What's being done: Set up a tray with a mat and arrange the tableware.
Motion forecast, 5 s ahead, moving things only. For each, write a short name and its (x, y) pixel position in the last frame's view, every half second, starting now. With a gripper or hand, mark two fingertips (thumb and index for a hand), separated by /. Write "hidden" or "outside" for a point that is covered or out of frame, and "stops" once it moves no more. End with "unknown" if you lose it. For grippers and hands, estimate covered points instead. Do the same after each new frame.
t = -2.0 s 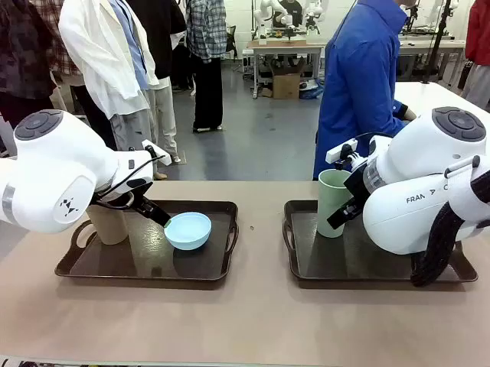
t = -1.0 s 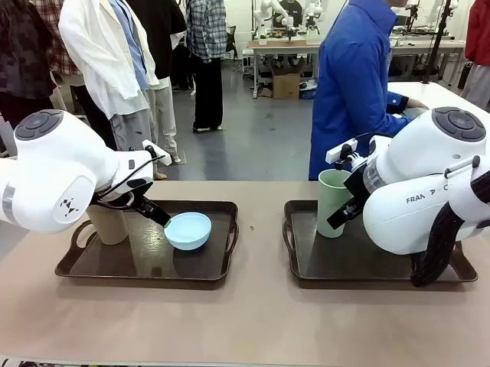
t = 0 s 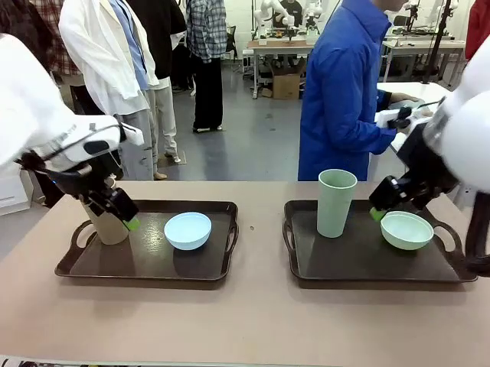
blue-green cloth mat: (410, 109) (404, 115) (384, 123) (352, 129) (312, 132) (315, 143) (335, 157) (345, 163) (349, 164) (339, 158) (332, 151)
hand on the left: outside (411, 118)/(413, 123) (373, 119)/(375, 126) (330, 119)/(332, 128) (288, 122)/(287, 131) (289, 133)/(286, 142) (305, 144)/(301, 154) (314, 149)/(310, 159) (318, 150)/(315, 160) (315, 138)/(315, 147) (314, 125)/(318, 135)
hand on the right: (412, 99)/(420, 101) (403, 105)/(411, 107) (391, 114)/(397, 116) (367, 121)/(374, 122) (328, 122)/(335, 125) (333, 134)/(341, 137) (355, 146)/(365, 151) (367, 152)/(377, 157) (371, 153)/(382, 158) (359, 153)/(369, 159) (349, 151)/(357, 157)
robot's left gripper: (132, 226)/(103, 212) (106, 181)/(86, 191) (44, 189)/(44, 213) (47, 200)/(40, 224) (43, 200)/(36, 225) (44, 201)/(37, 225) (44, 201)/(37, 225) (44, 201)/(37, 225) (44, 201)/(37, 225) (44, 201)/(37, 225) (51, 195)/(44, 216)
robot's right gripper: (416, 207)/(377, 217) (447, 198)/(419, 187) outside outside/(488, 214) outside outside outside outside outside outside outside

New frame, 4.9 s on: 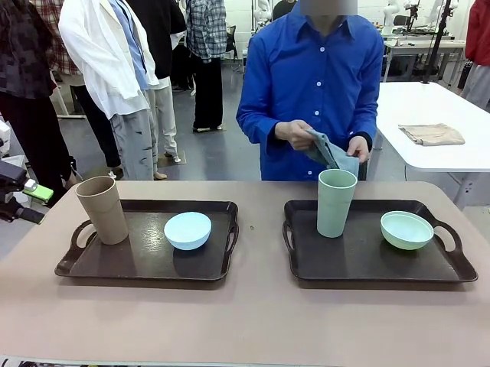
blue-green cloth mat: (332, 154) (334, 142) (337, 131) (334, 128) (329, 127) (331, 122) (338, 117) (347, 121) (341, 129) (337, 134) (334, 135)
hand on the left: (312, 128)/(315, 138) (323, 116)/(330, 123) (333, 105)/(345, 108) (330, 98)/(337, 103) (323, 92)/(324, 100) (319, 108)/(318, 116) (320, 129)/(321, 137) (331, 113)/(333, 122) (337, 103)/(335, 114) (337, 100)/(337, 112) (325, 105)/(333, 114)
hand on the right: (349, 154)/(358, 161) (347, 138)/(350, 144) (344, 122)/(341, 128) (344, 117)/(342, 122) (344, 115)/(345, 120) (344, 106)/(348, 112) (347, 94)/(350, 103) (352, 94)/(352, 102) (348, 95)/(346, 103) (343, 101)/(342, 107) (348, 107)/(349, 113)
robot's left gripper: (48, 198)/(42, 220) (80, 174)/(74, 178) (169, 156)/(160, 140) (217, 160)/(203, 143) (212, 150)/(198, 132) (237, 163)/(233, 144) (263, 182)/(267, 161) (299, 183)/(297, 163) (301, 183)/(298, 164) (300, 191)/(297, 173) (307, 203)/(303, 185)
robot's right gripper: outside outside (488, 211)/(446, 195) (463, 205)/(422, 189) (463, 206)/(422, 190) (467, 208)/(428, 202) (448, 212)/(411, 207) (443, 211)/(407, 206) (443, 212)/(407, 206) (442, 223)/(405, 216) (450, 234)/(412, 226)

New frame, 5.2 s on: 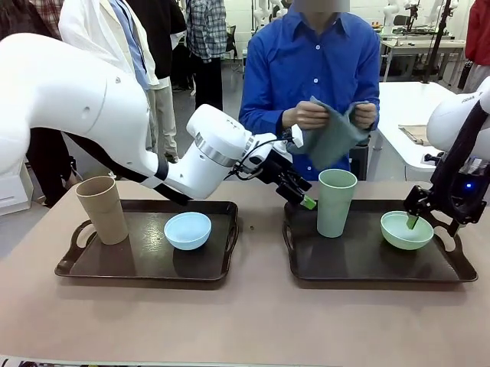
green cup: (335, 203) (336, 203) (338, 202) (340, 201) (342, 197) (347, 175) (351, 153) (356, 135) (357, 131) (358, 127) (359, 125)
green bowl: (407, 230) (407, 230) (407, 230) (405, 230) (406, 226) (419, 203) (432, 180) (443, 162) (446, 161) (449, 160) (452, 160)
blue-green cloth mat: (332, 133) (335, 133) (333, 134) (321, 127) (313, 121) (322, 124) (332, 126) (337, 130) (329, 136) (320, 142) (312, 147)
hand on the left: (319, 105)/(327, 112) (295, 101)/(300, 108) (293, 83)/(297, 88) (303, 70)/(307, 76) (311, 64)/(315, 70) (309, 85)/(312, 91) (307, 106)/(309, 111) (305, 122)/(306, 127) (305, 120)/(304, 126) stops
hand on the right: (358, 106)/(355, 112) (392, 106)/(389, 110) (385, 122)/(389, 130) (364, 140)/(366, 147) (348, 150)/(348, 157) (353, 127)/(354, 134) (359, 105)/(360, 111) (363, 86)/(365, 93) outside outside outside
robot's left gripper: (312, 205)/(308, 188) (322, 215)/(320, 197) (337, 214)/(335, 199) (340, 214)/(338, 198) (342, 209)/(342, 206) (337, 212)/(336, 197) (337, 187)/(336, 170) (357, 146)/(355, 123) stops
robot's right gripper: (449, 235)/(411, 228) (448, 236)/(410, 229) (445, 236)/(409, 229) (439, 237)/(413, 233) (425, 235)/(419, 234) (422, 234)/(420, 234) (434, 195)/(432, 194) (478, 164)/(476, 164) stops

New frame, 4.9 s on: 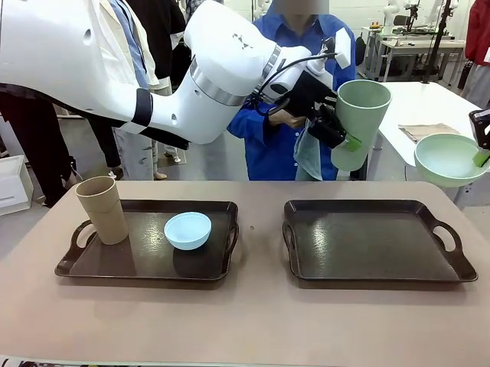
green cup: (359, 125) (359, 125) (359, 125) (359, 125) (359, 125) (359, 125) (359, 125) (359, 125) (359, 125) (357, 138) (347, 174)
green bowl: (452, 160) (452, 160) (452, 160) (452, 160) (452, 160) (452, 160) (452, 160) (452, 160) (452, 160) (440, 176) (421, 203)
blue-green cloth mat: (313, 147) (318, 145) (335, 136) (353, 151) (369, 208) (379, 251) (379, 259) stops
hand on the left: (305, 116)/(302, 123) (289, 111)/(289, 118) (265, 102)/(269, 108) outside (299, 229)/(302, 238) (300, 259)/(296, 281) (293, 210)/(284, 223) (287, 195)/(280, 204) (293, 169)/(290, 175) (299, 171)/(297, 176) outside
hand on the right: outside outside (423, 67)/(425, 74) (453, 105)/(450, 113) (480, 207)/(483, 214) (484, 263)/(488, 281) (433, 214)/(442, 224) (415, 194)/(422, 200) outside (328, 179)/(333, 183) outside
robot's left gripper: (357, 145)/(355, 121) (357, 145)/(355, 121) (357, 145)/(355, 121) (357, 145)/(355, 121) (357, 145)/(355, 121) (357, 145)/(355, 121) (357, 145)/(355, 121) (357, 145)/(355, 121) (357, 145)/(355, 121) (356, 156)/(353, 133) (347, 195)/(345, 175)
robot's right gripper: (481, 164)/(479, 164) (481, 164)/(479, 164) (481, 164)/(479, 164) (481, 164)/(479, 164) (481, 164)/(479, 164) (481, 164)/(479, 164) (481, 164)/(479, 164) (481, 164)/(479, 164) (481, 164)/(479, 164) (468, 179)/(466, 179) (444, 208)/(442, 208)

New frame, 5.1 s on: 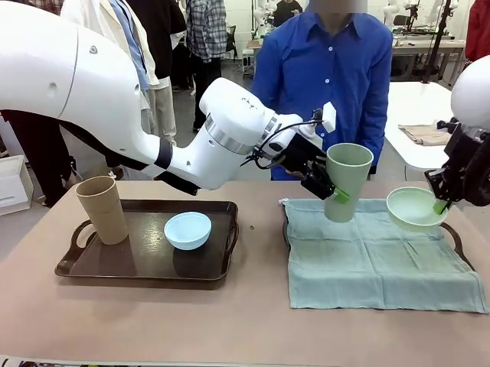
green cup: (345, 182) (345, 187) (344, 195) (342, 204) (340, 206) (339, 212) stops
green bowl: (416, 209) (413, 216) (410, 224) (400, 232) stops
beige cloth mat: (432, 135) (432, 135) (432, 135) (432, 135) (432, 135) (432, 135) (432, 135) (432, 135) (432, 135) (415, 129) (399, 124)
hand on the left: outside outside outside outside (340, 151)/(338, 157) (373, 137)/(370, 144) (401, 132)/(397, 138) (432, 130)/(434, 138) (453, 133)/(461, 141) (426, 127)/(431, 136) (399, 122)/(400, 131)
hand on the right: outside outside outside (338, 165)/(343, 169) (341, 164)/(345, 168) outside outside (399, 117)/(406, 120) (421, 116)/(430, 119) (405, 113)/(415, 116) (389, 110)/(401, 112)
robot's left gripper: (345, 199)/(344, 179) (345, 201)/(343, 182) (343, 213)/(342, 193) (341, 220)/(342, 199) (339, 222)/(340, 202) (337, 228)/(339, 207) (335, 230)/(335, 209) (317, 227)/(313, 210) (278, 212)/(266, 197) (264, 170)/(236, 151) (266, 171)/(238, 152)
robot's right gripper: (441, 212)/(439, 212) (436, 217)/(435, 217) (432, 229)/(431, 229) (421, 236)/(420, 236) (417, 239)/(416, 238) (417, 237)/(416, 237) (440, 235)/(408, 231) (462, 228)/(429, 223) outside/(451, 203) outside/(469, 176) outside/(468, 178)

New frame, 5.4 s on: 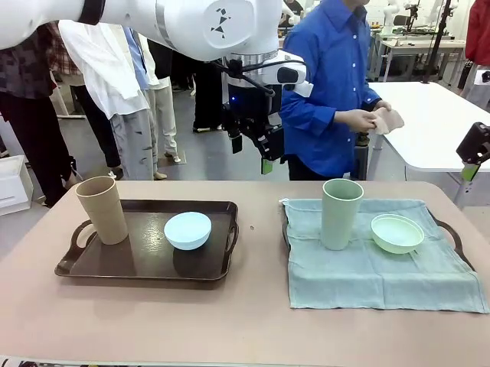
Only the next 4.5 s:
beige cloth mat: (386, 120) (333, 130) (276, 137) (227, 141) (201, 147) (177, 154) (173, 155) (174, 153) (171, 154) (168, 151)
hand on the left: (377, 117)/(376, 126) (319, 122)/(315, 131) (260, 124)/(254, 131) (215, 124)/(210, 129) (192, 129)/(188, 133) (165, 135)/(160, 139) (154, 141)/(147, 146) (153, 141)/(144, 147) (149, 141)/(140, 148) (146, 139)/(137, 146)
hand on the right: (377, 108)/(389, 109) (337, 120)/(347, 123) (287, 130)/(296, 135) (238, 134)/(246, 142) (210, 140)/(216, 150) (188, 145)/(197, 155) (185, 144)/(197, 152) (189, 143)/(201, 149) (187, 142)/(198, 149) (185, 139)/(197, 146)
robot's left gripper: (265, 171)/(238, 152) (267, 168)/(238, 150) (199, 155)/(167, 147) (116, 154)/(83, 160) (72, 137)/(48, 161) (75, 139)/(50, 162) (49, 153)/(30, 186) (9, 140)/outside stops
robot's right gripper: outside/(467, 178) outside/(469, 177) outside/(482, 183) outside outside outside outside stops

